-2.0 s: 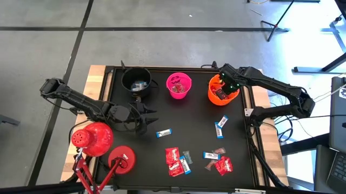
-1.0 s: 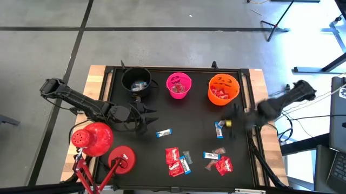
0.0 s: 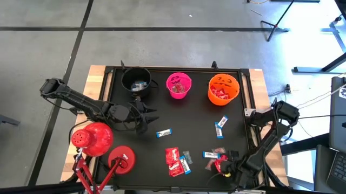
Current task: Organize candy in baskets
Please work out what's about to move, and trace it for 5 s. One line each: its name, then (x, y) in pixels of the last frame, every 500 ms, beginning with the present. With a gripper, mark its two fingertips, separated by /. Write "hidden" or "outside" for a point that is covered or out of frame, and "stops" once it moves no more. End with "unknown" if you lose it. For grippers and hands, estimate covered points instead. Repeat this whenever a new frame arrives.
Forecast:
red candy packet: (221, 164) (221, 162) (222, 163) (222, 163) (222, 163) (222, 163) (221, 160) (221, 156) (218, 144) (203, 120) (200, 112)
right gripper: (221, 157)/(218, 167) (221, 157)/(218, 167) (206, 153)/(204, 163) (213, 154)/(211, 164) (221, 156)/(218, 165) (222, 157)/(220, 164) (222, 157)/(220, 161) (222, 155)/(221, 158) (221, 144)/(219, 148) (208, 120)/(205, 122) (203, 112)/(203, 115)

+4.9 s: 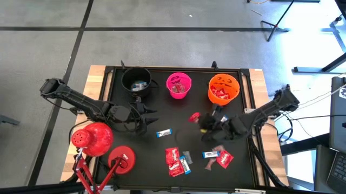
red candy packet: (196, 117) (219, 89) (229, 82) (222, 89) stops
right gripper: (199, 117)/(198, 120) (222, 91)/(221, 94) (229, 81)/(228, 85) (222, 85)/(224, 94) (220, 117)/(222, 127) (219, 120)/(220, 129) (218, 119)/(222, 128) (219, 119)/(224, 127) stops

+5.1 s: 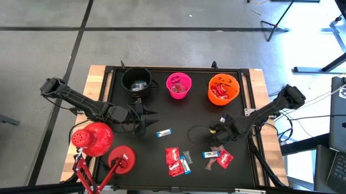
blue and white candy bar: (222, 121) (222, 121) (223, 121) (224, 121) hidden (189, 127) (179, 131) (176, 133) (175, 135) (169, 121) (151, 91)
left gripper: (158, 113)/(159, 120) (158, 113)/(159, 120) (158, 113)/(159, 121) (159, 115)/(161, 123) (159, 115)/(162, 123) (161, 116)/(162, 123) (171, 122)/(169, 132) (177, 130)/(175, 140) (177, 134)/(176, 139) (168, 121)/(168, 123) (149, 91)/(150, 93)
right gripper: (218, 121)/(224, 126) (219, 120)/(225, 125) (221, 120)/(225, 124) (222, 121)/(225, 123) (215, 123)/(217, 126) (190, 128)/(190, 131) (181, 133)/(182, 135) (179, 135)/(179, 137) (179, 135)/(179, 137) (180, 132)/(180, 139) (180, 129)/(181, 138)

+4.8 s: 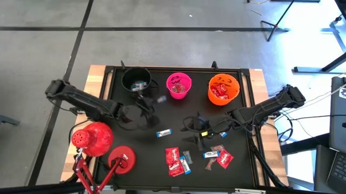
blue and white candy bar: (159, 100) (138, 77) (139, 82) (139, 85) stops
left gripper: (157, 100)/(158, 102) (137, 77)/(138, 79) (140, 78)/(139, 85) (147, 85)/(145, 93) (154, 99)/(154, 108) (160, 112)/(159, 120) (165, 118)/(164, 127) (166, 122)/(164, 131) (166, 126)/(164, 135) (166, 128)/(164, 137) (165, 130)/(163, 137)

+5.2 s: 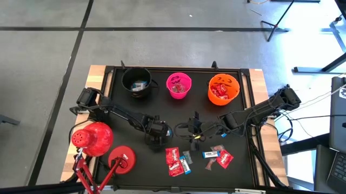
blue and white candy bar: (164, 133) (163, 134) (157, 126) (155, 112) (143, 89) (135, 80) (139, 85) stops
left gripper: (165, 130)/(163, 136) (163, 132)/(163, 136) (158, 124)/(157, 128) (154, 111)/(154, 115) (141, 88)/(143, 92) (134, 79)/(136, 82) (138, 78)/(138, 87) (142, 95)/(142, 103) (146, 109)/(146, 117) (147, 115)/(147, 123) (147, 114)/(148, 122)
right gripper: (177, 127)/(178, 136) (177, 127)/(178, 136) (177, 127)/(178, 136) (177, 127)/(178, 136) (177, 127)/(178, 136) (177, 127)/(178, 136) (177, 127)/(178, 136) (178, 129)/(179, 138) (176, 135)/(178, 144) (172, 146)/(175, 155) (171, 148)/(174, 158)

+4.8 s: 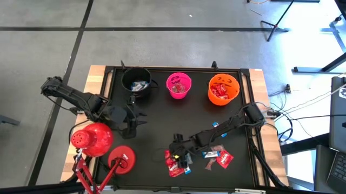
red candy packet: (171, 157) (173, 149) (172, 147) (171, 148) (171, 147) stops
right gripper: (170, 150)/(174, 160) (171, 145)/(174, 155) (170, 144)/(173, 153) (170, 144)/(172, 154) (171, 143)/(173, 153) (172, 142)/(175, 151) (172, 142)/(175, 151) (172, 141)/(175, 150) (172, 142)/(174, 150) stops

